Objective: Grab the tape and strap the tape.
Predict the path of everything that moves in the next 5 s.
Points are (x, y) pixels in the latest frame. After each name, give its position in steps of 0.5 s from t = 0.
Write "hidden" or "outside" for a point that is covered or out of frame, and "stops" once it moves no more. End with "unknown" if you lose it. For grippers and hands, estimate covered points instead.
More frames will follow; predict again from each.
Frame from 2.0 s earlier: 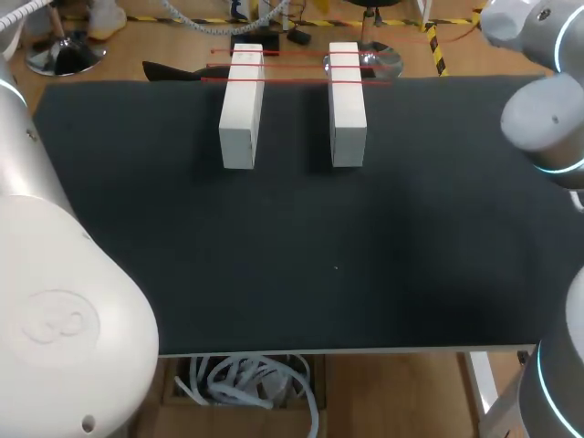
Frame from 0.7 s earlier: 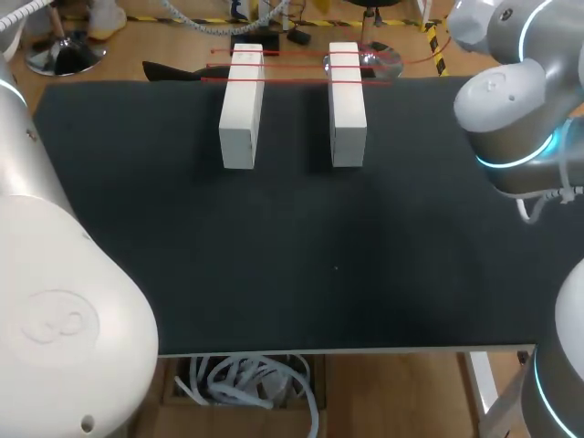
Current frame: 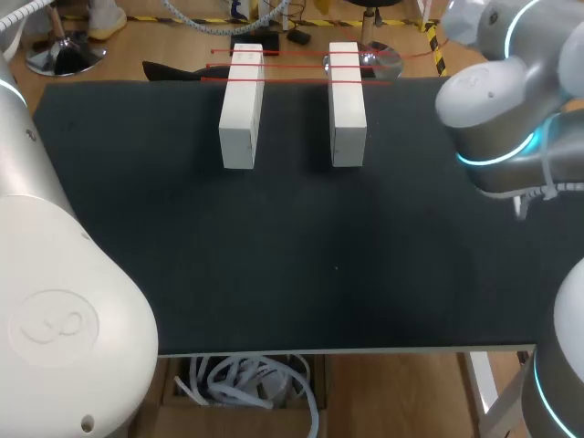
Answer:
thin red wire: (416, 50) (392, 57) (382, 58) (379, 58) (375, 57) (370, 56) (366, 54) (363, 53) (363, 52) (362, 50) (362, 47)
robot's right gripper: (452, 13) (421, 14) (400, 16) (392, 8) (387, 8) (375, 11) (366, 7) (363, 11) stops

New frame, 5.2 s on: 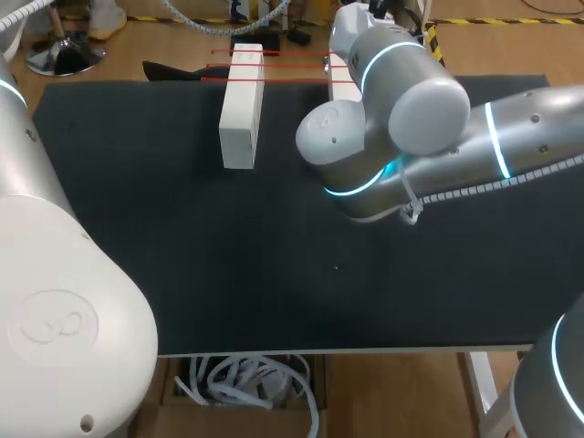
thin red wire: (361, 46) (361, 42) (361, 39) (361, 38) (361, 37) (361, 36) stops
robot's right gripper: (360, 11) (359, 10) (364, 5) (366, 2) (363, 3) (367, 2) (367, 0) (363, 1) stops

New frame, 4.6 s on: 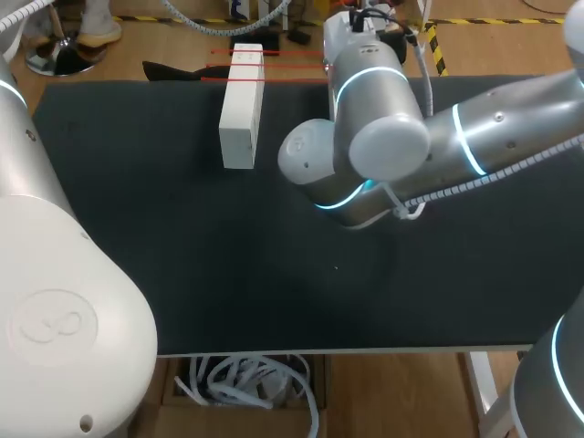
robot's right gripper: (365, 1) (360, 1) (358, 2) (355, 7) (349, 8) (347, 8) (344, 8) (341, 9) stops

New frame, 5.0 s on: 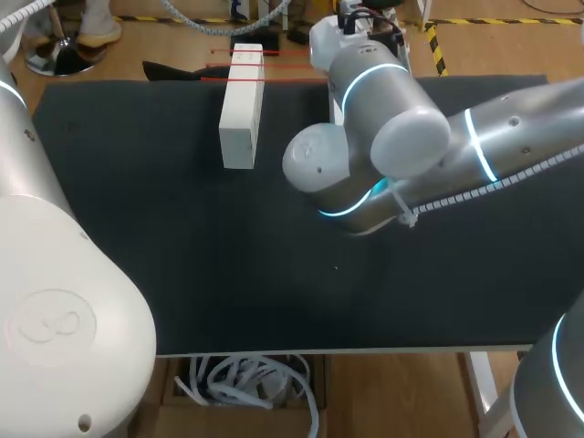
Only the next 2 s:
robot's right gripper: (339, 7) (339, 7) (345, 13) (406, 19) (455, 11)

